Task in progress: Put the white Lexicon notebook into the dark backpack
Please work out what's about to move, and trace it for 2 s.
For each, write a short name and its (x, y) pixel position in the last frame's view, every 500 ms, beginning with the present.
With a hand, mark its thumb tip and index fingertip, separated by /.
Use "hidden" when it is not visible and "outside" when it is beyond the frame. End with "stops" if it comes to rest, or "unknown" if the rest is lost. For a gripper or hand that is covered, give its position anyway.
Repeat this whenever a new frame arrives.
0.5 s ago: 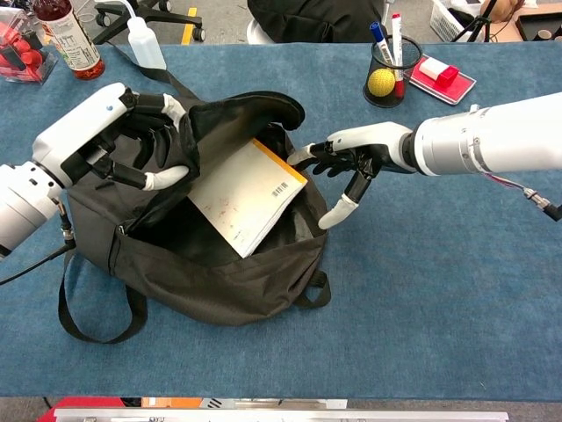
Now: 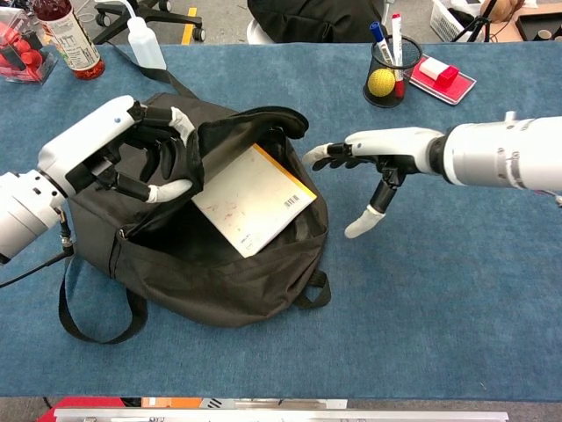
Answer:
left robot hand: (191, 185)/(189, 142) (202, 243)/(245, 173) (163, 219)/(202, 139) outside outside
right robot hand: (347, 234)/(304, 161) (441, 184)/(399, 99) (491, 162)/(453, 79) outside outside

